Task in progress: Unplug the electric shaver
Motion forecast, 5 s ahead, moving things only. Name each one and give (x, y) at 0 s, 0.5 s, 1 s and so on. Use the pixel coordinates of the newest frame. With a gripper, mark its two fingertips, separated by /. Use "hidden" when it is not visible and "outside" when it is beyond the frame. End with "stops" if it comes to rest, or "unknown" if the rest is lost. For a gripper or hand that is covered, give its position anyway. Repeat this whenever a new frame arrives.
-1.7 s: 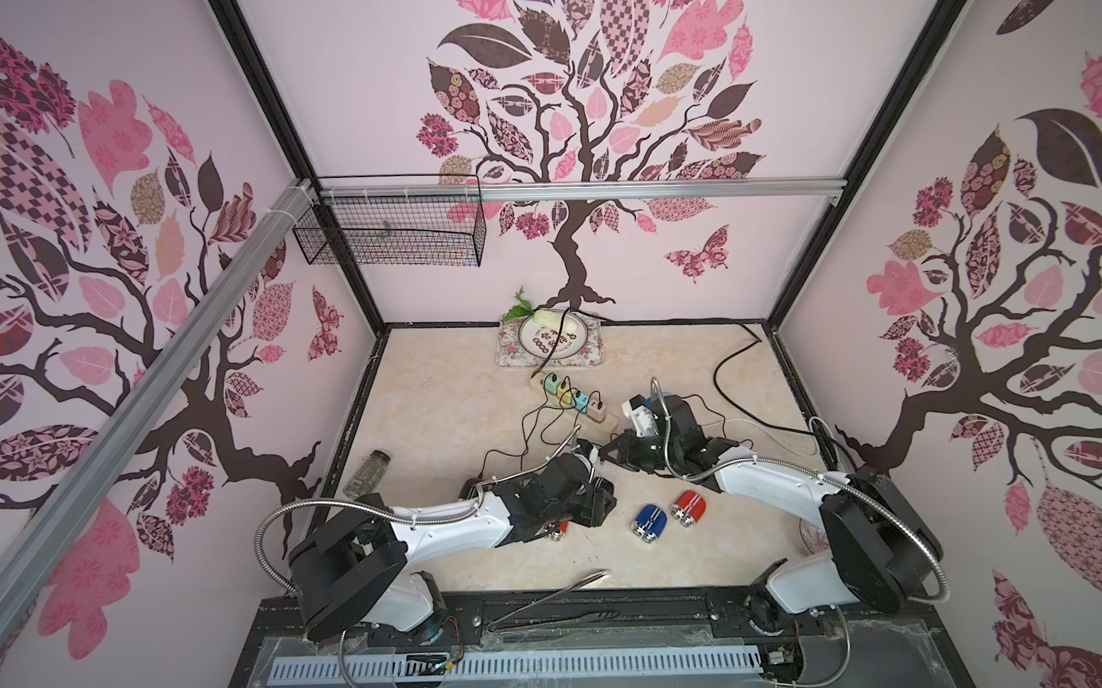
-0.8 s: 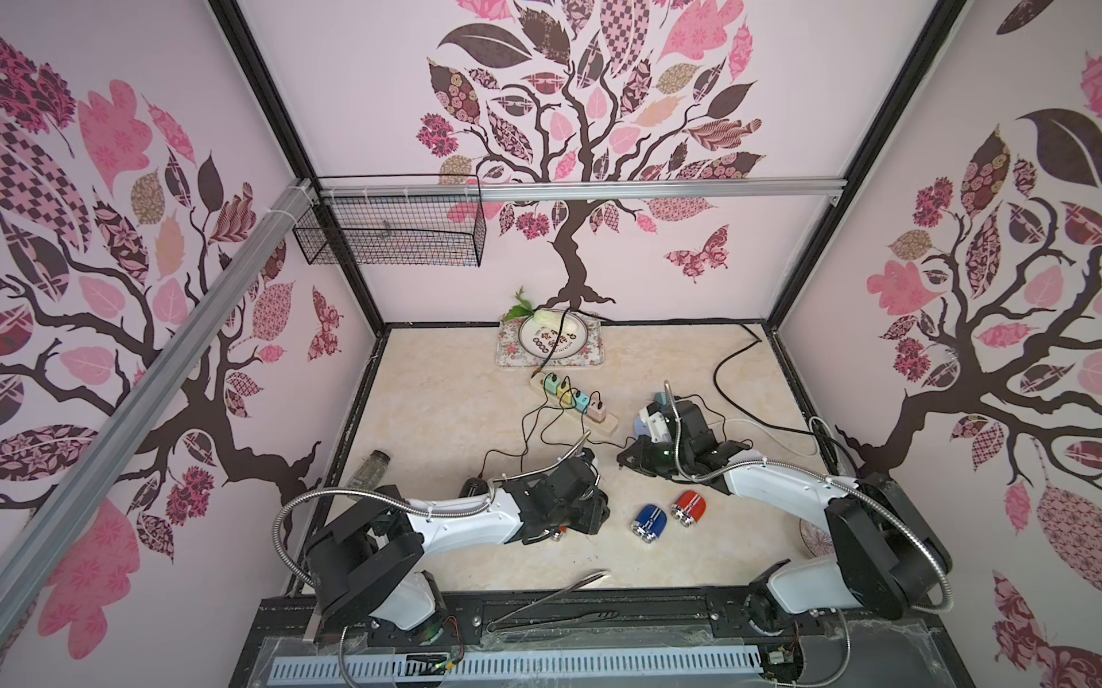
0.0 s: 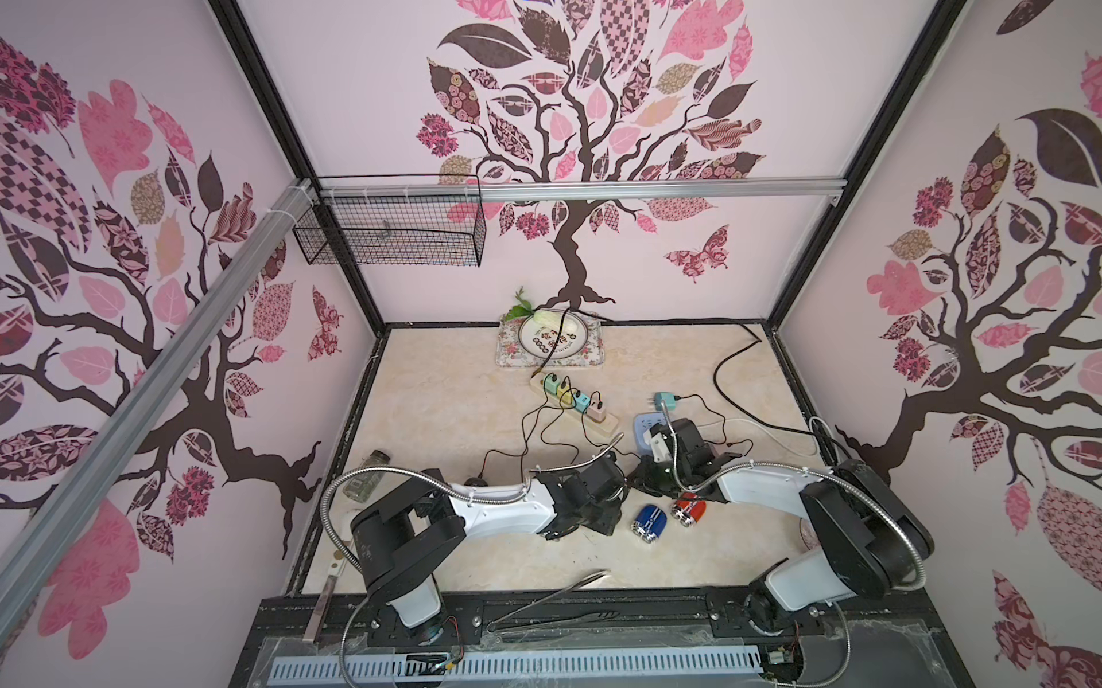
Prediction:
left gripper: (603, 487)/(615, 504) (601, 487)/(617, 502) (600, 488)/(619, 500) (599, 488)/(620, 499) (598, 488)/(620, 499) (598, 487)/(621, 497) (596, 481)/(618, 491) (586, 467)/(602, 478) (555, 436)/(565, 451) (525, 406)/(534, 420) (525, 391)/(533, 404)
right gripper: (627, 483)/(628, 478) (629, 485)/(630, 479) (631, 486)/(631, 479) (632, 486)/(632, 479) (633, 485)/(632, 476) (634, 483)/(632, 473) (632, 473)/(631, 463) (627, 452)/(627, 442) (619, 423)/(617, 412) (609, 425)/(608, 411) (609, 425)/(607, 410)

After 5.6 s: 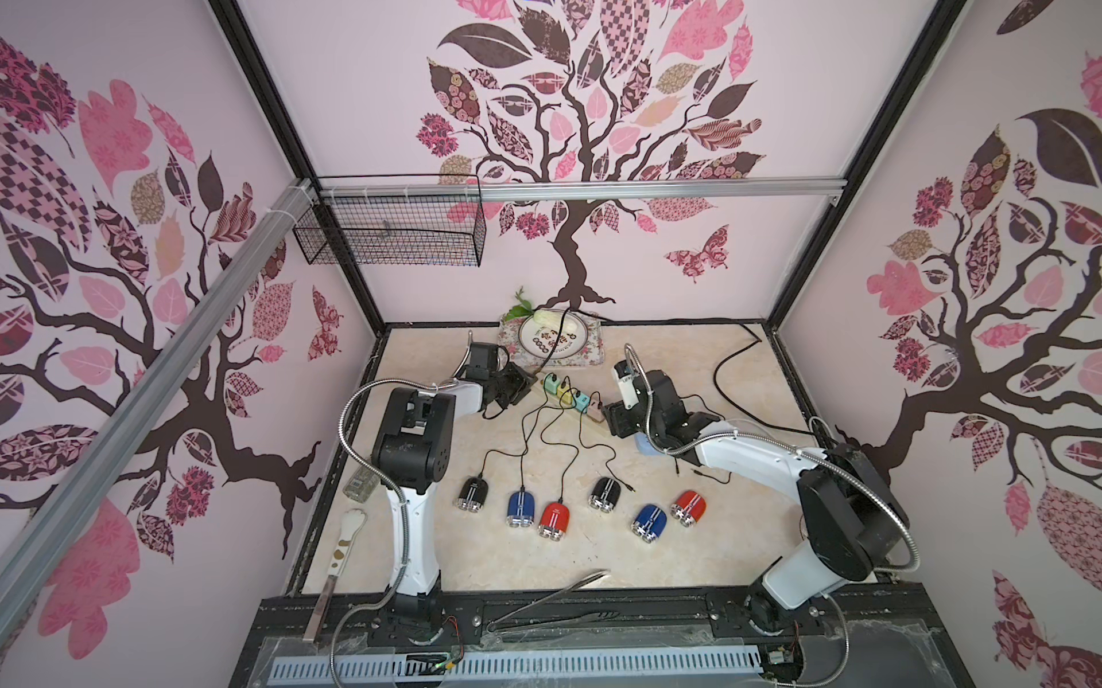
right gripper: (608, 425)/(606, 409) (603, 426)/(602, 411) (594, 423)/(600, 410) (587, 418)/(598, 408) stops

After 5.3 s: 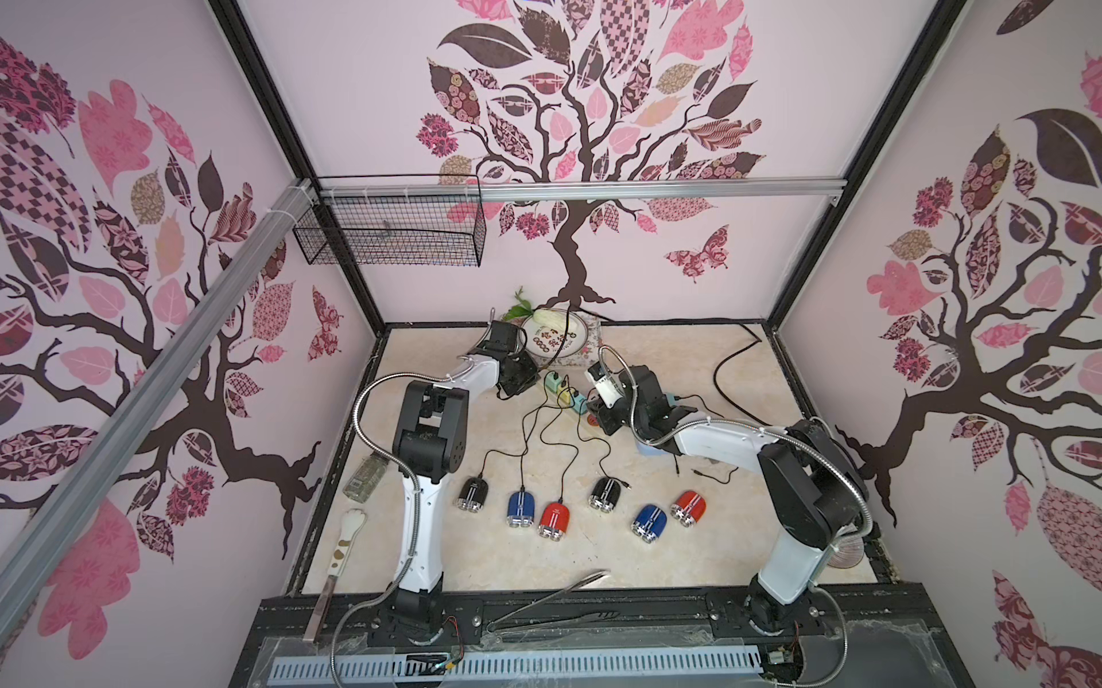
pink power adapter: (596, 404) (606, 399) (617, 394) stops
black charging cable: (599, 439) (605, 433) (613, 427) stops
left gripper: (535, 366)/(537, 380) (535, 368)/(538, 381) (535, 371)/(539, 383) (534, 374)/(538, 386) (531, 378)/(536, 390) (527, 392)/(532, 405) (528, 405)/(533, 419) (539, 418)/(544, 433) (562, 445)/(569, 462) (578, 470)/(588, 489) (565, 492)/(582, 508)
right gripper: (589, 409)/(599, 399) (600, 404)/(609, 393) (613, 399)/(619, 388) (618, 399)/(623, 387) (618, 401)/(623, 389) (619, 402)/(620, 390) (621, 401)/(619, 388) (629, 387)/(628, 377) (627, 403)/(627, 393) (623, 427)/(623, 417) (619, 440)/(619, 430)

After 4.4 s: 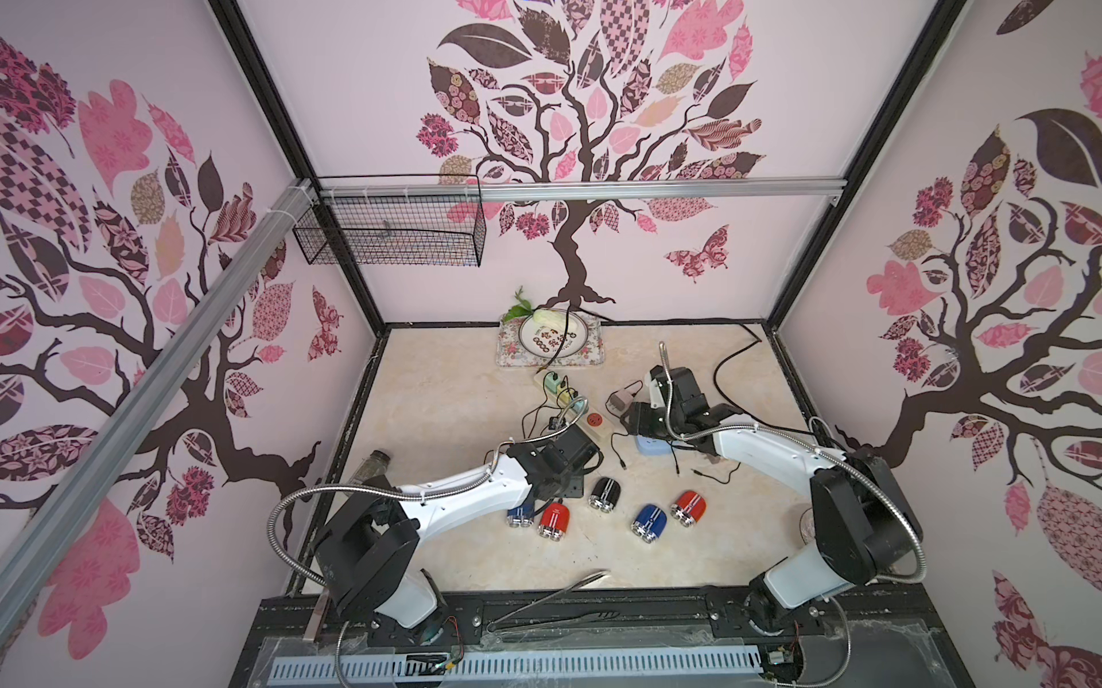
red electric shaver: (553, 519) (553, 519) (553, 519) hidden hidden hidden hidden hidden (568, 501) stops
left gripper: (580, 466)/(589, 485) (567, 488)/(584, 504) (556, 505)/(578, 519) (550, 513)/(574, 525) (550, 514)/(574, 526) (551, 512)/(574, 524) (553, 510)/(576, 522) (556, 503)/(578, 515) (559, 497)/(581, 509) stops
right gripper: (623, 425)/(623, 415) (620, 438)/(620, 427) (616, 445)/(617, 435) (612, 445)/(614, 435) (611, 445)/(612, 435) (609, 443)/(611, 433) (605, 444)/(606, 434) (589, 456)/(591, 447) (574, 468)/(576, 459) (569, 475)/(569, 467) (567, 478)/(568, 472)

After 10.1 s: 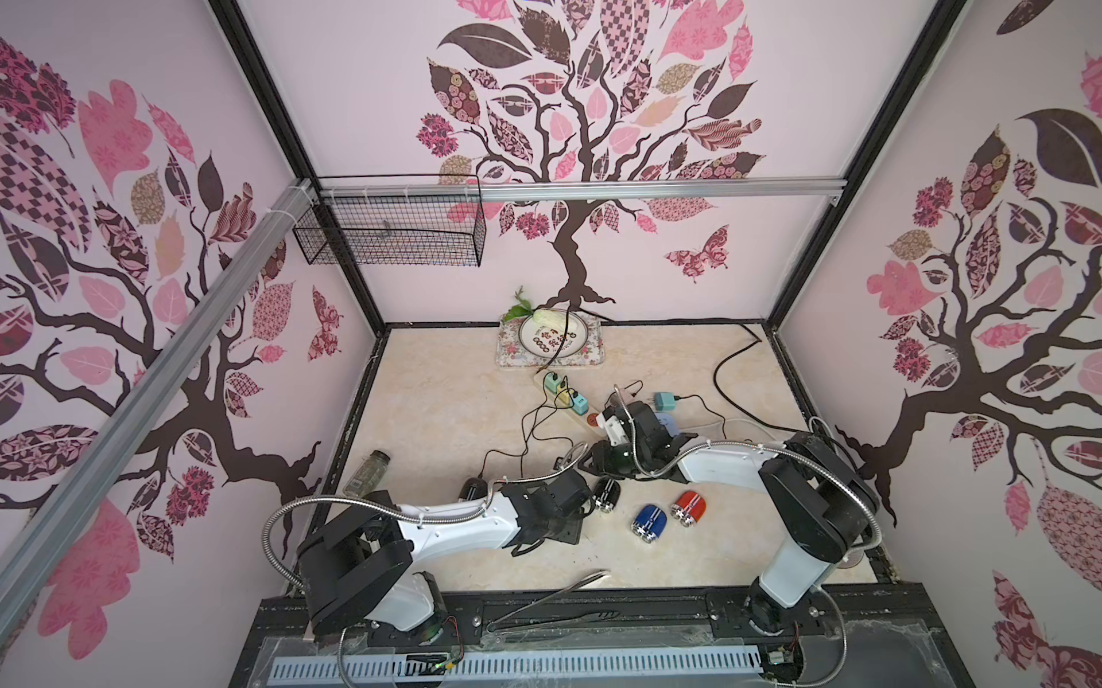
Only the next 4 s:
left gripper: (554, 513)/(582, 523) (555, 499)/(579, 511) (537, 451)/(551, 464) (523, 407)/(532, 420) (522, 379)/(530, 392) (524, 360)/(531, 372) (529, 362)/(534, 375) stops
right gripper: (580, 475)/(580, 464) (581, 469)/(581, 459) (586, 447)/(586, 436) (588, 425)/(588, 414) (585, 410)/(588, 399) (580, 402)/(586, 390) (576, 405)/(585, 393) stops

